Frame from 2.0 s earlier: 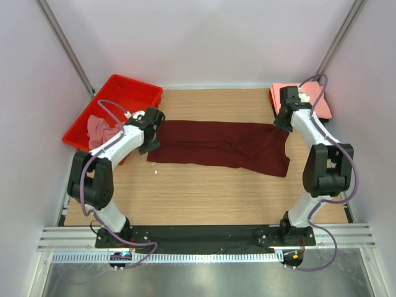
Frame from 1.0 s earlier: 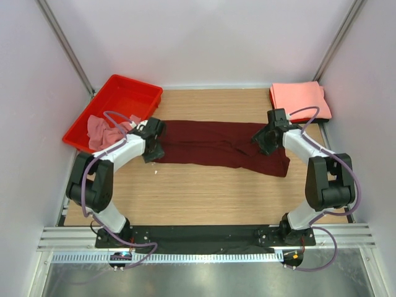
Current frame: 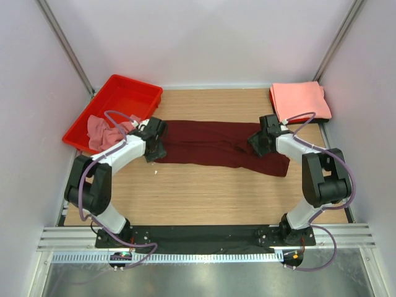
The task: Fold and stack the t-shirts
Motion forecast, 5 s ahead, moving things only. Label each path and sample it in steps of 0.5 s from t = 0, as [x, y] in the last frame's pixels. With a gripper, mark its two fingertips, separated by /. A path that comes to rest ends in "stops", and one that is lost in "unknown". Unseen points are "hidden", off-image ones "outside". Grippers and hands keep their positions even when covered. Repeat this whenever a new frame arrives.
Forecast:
robot's left gripper: [154, 159]/[161, 156] [157, 158]/[163, 156] [187, 143]/[193, 141] [201, 142]/[208, 140] [200, 147]/[207, 146] stops
robot's right gripper: [248, 144]/[254, 151] [243, 132]/[247, 137] [266, 125]/[272, 129] [267, 132]/[273, 135] [268, 131]/[273, 133] [268, 130]/[273, 131] [269, 129]/[272, 129] [270, 125]/[270, 125] [266, 118]/[266, 118] stops

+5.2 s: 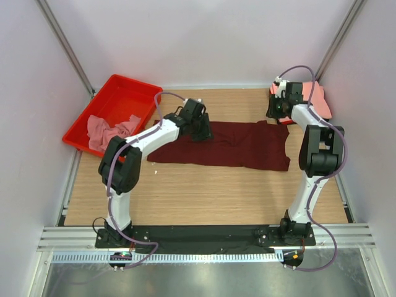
robot's left gripper: [207, 139]/[213, 138] [225, 129]/[230, 128] [235, 136]/[239, 135] [235, 133]/[238, 133] [237, 133]/[237, 133] [236, 129]/[236, 129] [232, 127]/[233, 127] [218, 124]/[224, 123] [184, 150]/[191, 148] [158, 162]/[164, 159] [157, 165]/[163, 162]
robot's right gripper: [267, 115]/[271, 115] [251, 124]/[255, 125] [257, 132]/[261, 133] [256, 131]/[261, 132] [257, 130]/[261, 132] [257, 131]/[261, 133] [257, 131]/[262, 132] [262, 137]/[266, 138] [279, 160]/[282, 162] [284, 165]/[287, 167] [289, 165]/[291, 167]

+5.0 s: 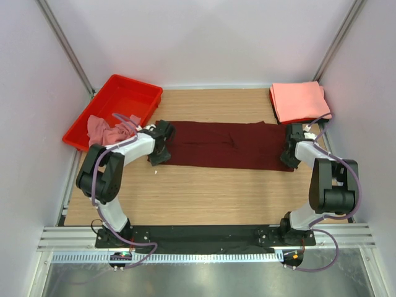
maroon t-shirt: [223, 145] [231, 149] [231, 149] [231, 149] [231, 149] [230, 150] [225, 152] [221, 154] [219, 155] [219, 156] [216, 156]
robot's left gripper: [157, 164]/[163, 161] [162, 163]/[169, 160] [159, 167]/[162, 166] [155, 170]/[160, 168] [169, 147]/[175, 145] [164, 167]/[168, 166] [151, 183]/[154, 181] [146, 174]/[153, 170] [162, 165]/[169, 162] [158, 176]/[163, 174] [146, 184]/[153, 180]
robot's right gripper: [288, 165]/[291, 167] [298, 168]/[302, 171] [297, 151]/[301, 155] [295, 151]/[299, 154] [291, 150]/[295, 153] [292, 146]/[297, 150] [292, 149]/[297, 153] [283, 148]/[288, 154] [270, 137]/[275, 144] [264, 142]/[269, 149] [259, 138]/[265, 143]

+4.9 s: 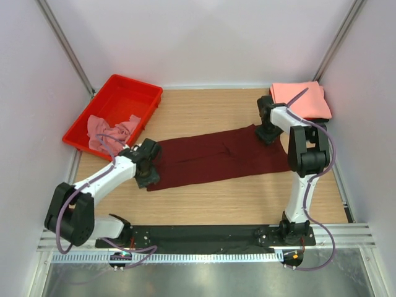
maroon t-shirt: [217, 157] [212, 151] [208, 146] [204, 140] [204, 140] [204, 140] [204, 140] [209, 142] stops
robot's left gripper: [147, 186]/[154, 183] [144, 171]/[153, 167] [163, 169]/[172, 166] [174, 179]/[182, 180] [176, 182]/[183, 184] [177, 184]/[179, 184] [182, 186]/[182, 186] [201, 191]/[203, 191] [190, 172]/[196, 172] [178, 176]/[185, 176] [194, 193]/[201, 196]
robot's right gripper: [260, 140]/[266, 146] [247, 125]/[253, 129] [232, 106]/[238, 110] [234, 103]/[242, 107] [265, 115]/[271, 120] [264, 118]/[269, 122] [266, 116]/[266, 116] [263, 106]/[264, 107] [259, 106]/[265, 112] [237, 135]/[245, 140] [252, 123]/[259, 129]

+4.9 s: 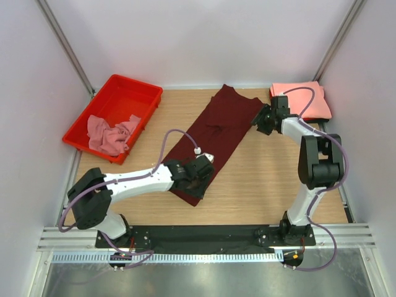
robot's left gripper: [194, 192]/[202, 195] [192, 198]/[199, 202] [198, 199]/[198, 199] [212, 201]/[212, 201] [221, 192]/[226, 194] [180, 169]/[180, 169] [170, 180]/[170, 180] [179, 176]/[181, 176] [174, 187]/[178, 187] [167, 177]/[174, 177] [163, 181]/[172, 181]
robot's right gripper: [250, 124]/[257, 129] [257, 117]/[264, 123] [258, 109]/[258, 110] [256, 104]/[256, 104] [258, 108]/[263, 112] [233, 134]/[238, 136] [226, 156]/[231, 157] [218, 179]/[222, 180] [223, 189]/[226, 190] [221, 190]/[229, 193] [211, 200]/[219, 202]

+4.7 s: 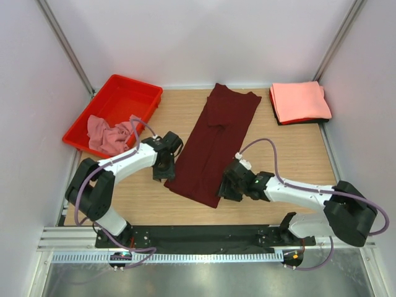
maroon t-shirt: [214, 144] [215, 145] [223, 152] [224, 153] [225, 153] [225, 154] [226, 154] [226, 154] [227, 155] [227, 155] [228, 148]
robot's left gripper: [162, 181]/[170, 181] [163, 182]/[172, 182] [176, 193]/[185, 191] [183, 195]/[191, 194] [185, 198]/[192, 197] [188, 202]/[191, 201] [184, 202]/[193, 200] [189, 205]/[195, 203] [193, 208]/[193, 208] [195, 206]/[195, 206] [202, 187]/[202, 187]
robot's right gripper: [216, 194]/[224, 197] [218, 204]/[219, 204] [242, 211]/[242, 211] [245, 212]/[245, 212] [246, 212]/[246, 212] [248, 214]/[248, 214] [248, 214]/[248, 214] [248, 214]/[248, 214] [250, 215]/[250, 215] [253, 212]/[253, 212] [254, 196]/[254, 196]

